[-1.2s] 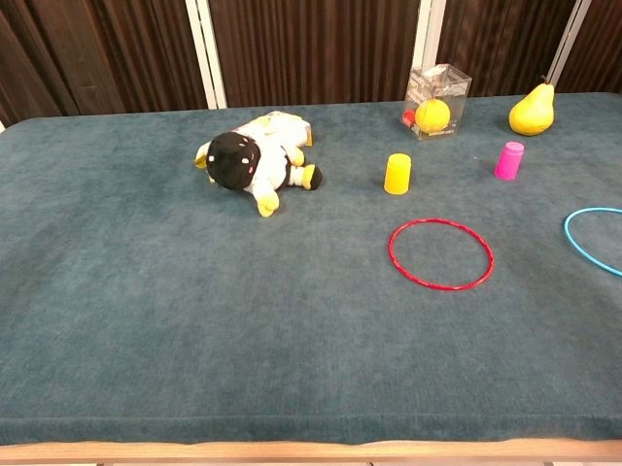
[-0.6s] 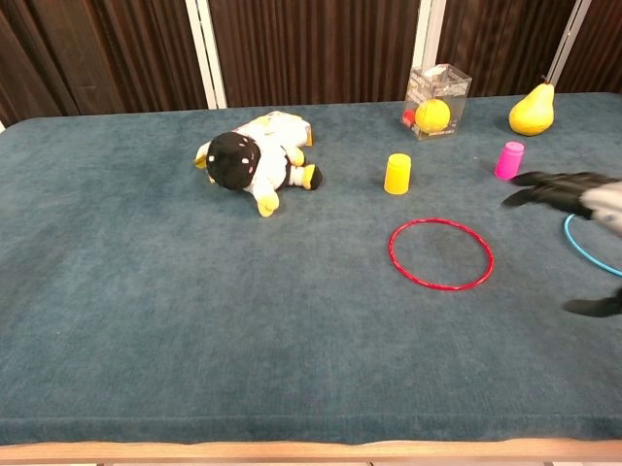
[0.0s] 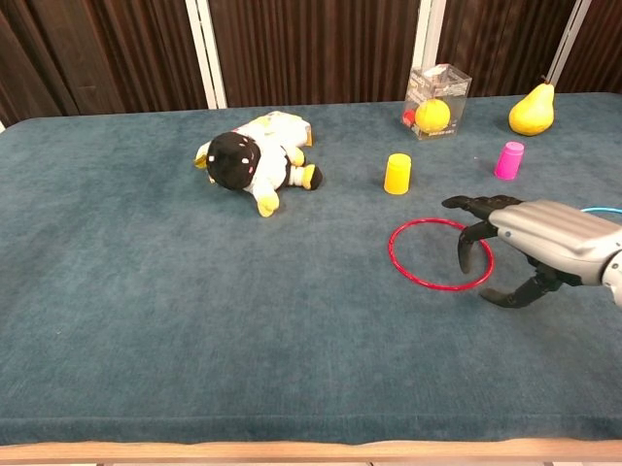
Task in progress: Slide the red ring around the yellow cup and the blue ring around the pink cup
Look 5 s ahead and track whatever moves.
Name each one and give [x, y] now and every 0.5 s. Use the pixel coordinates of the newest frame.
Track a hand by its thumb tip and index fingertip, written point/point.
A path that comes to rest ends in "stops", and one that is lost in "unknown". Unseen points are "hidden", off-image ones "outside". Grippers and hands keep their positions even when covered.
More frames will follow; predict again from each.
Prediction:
red ring: [441, 253] [441, 254] [438, 258] [433, 260] [428, 246] [416, 170] [416, 137] [415, 168] [411, 186] stops
five-fingered robot hand: [480, 293]/[466, 272] [469, 292]/[462, 282] [468, 294]/[464, 287] [466, 295]/[461, 288] [460, 277]/[456, 270] [445, 196]/[442, 190] [439, 157]/[437, 150] [436, 185]/[419, 132] [518, 244]/[478, 156] outside outside

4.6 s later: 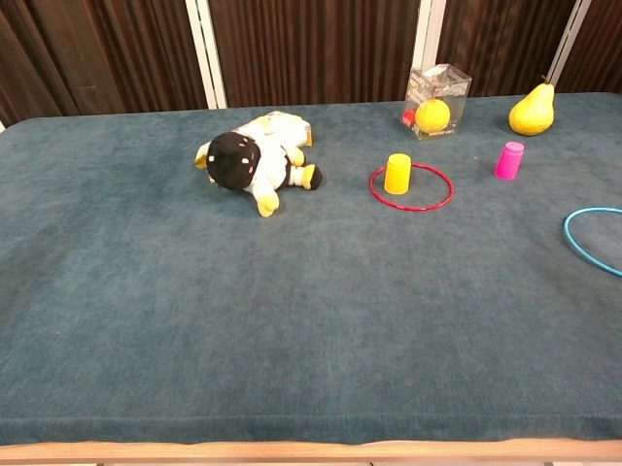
blue ring: [620, 243] [620, 243] [620, 243] [620, 242] [620, 241] [620, 230] [620, 219] [620, 191] [583, 132] [532, 141] [505, 156]
five-fingered robot hand: outside outside outside outside outside outside outside outside [558, 188]/[559, 181] [527, 183]/[517, 170] [524, 174]/[503, 133]

